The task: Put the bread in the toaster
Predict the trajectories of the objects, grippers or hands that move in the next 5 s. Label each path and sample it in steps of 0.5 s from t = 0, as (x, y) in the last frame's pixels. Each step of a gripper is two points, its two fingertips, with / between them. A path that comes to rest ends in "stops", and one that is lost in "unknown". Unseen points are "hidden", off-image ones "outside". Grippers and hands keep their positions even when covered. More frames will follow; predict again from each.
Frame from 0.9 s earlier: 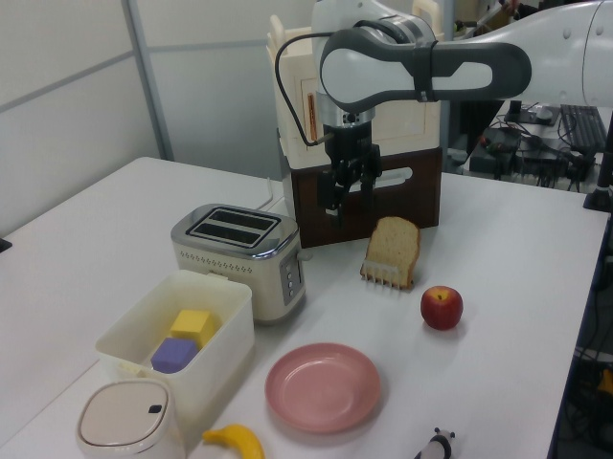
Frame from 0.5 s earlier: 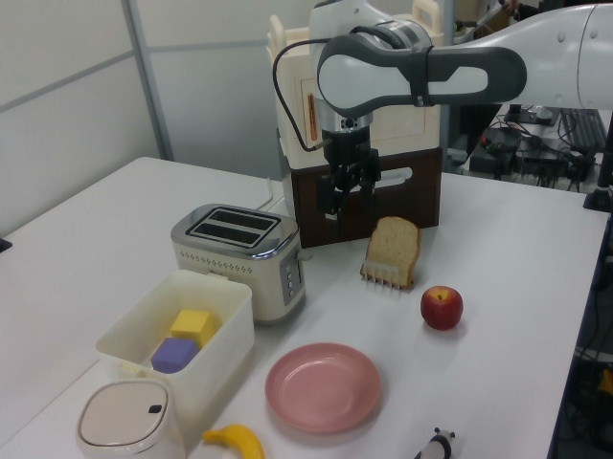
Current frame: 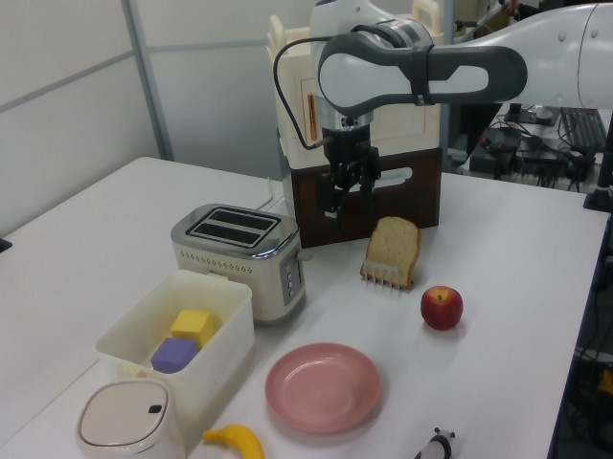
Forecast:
slice of bread: (392, 252) (392, 252) (392, 252) (392, 252) (392, 252) (392, 246) (377, 227) (321, 196) (271, 175) (229, 180) (219, 187)
gripper: (366, 207)/(337, 227) (383, 187)/(354, 206) (431, 175)/(405, 192) (427, 207)/(402, 224) (408, 220)/(384, 235) (392, 223)/(388, 226) (380, 203)/(377, 204) (329, 167)/(326, 169) (280, 148)/(277, 149) (234, 154)/(231, 156) (225, 163)/(222, 164)

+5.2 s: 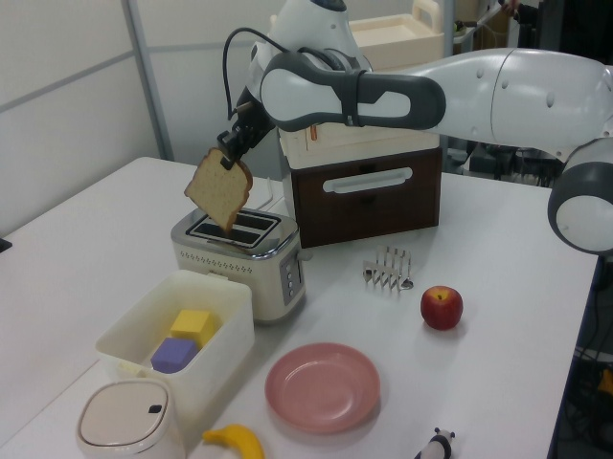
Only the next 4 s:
slice of bread: (219, 189) (226, 197) (220, 203) (238, 208) (231, 230) (224, 244) stops
gripper: (230, 164)/(226, 165) (234, 173)/(231, 175) (227, 179)/(224, 182) (244, 184)/(241, 186) (246, 195)/(241, 199) (257, 180)/(231, 202) (265, 177)/(233, 196) (348, 173)/(316, 192) (383, 185)/(353, 205)

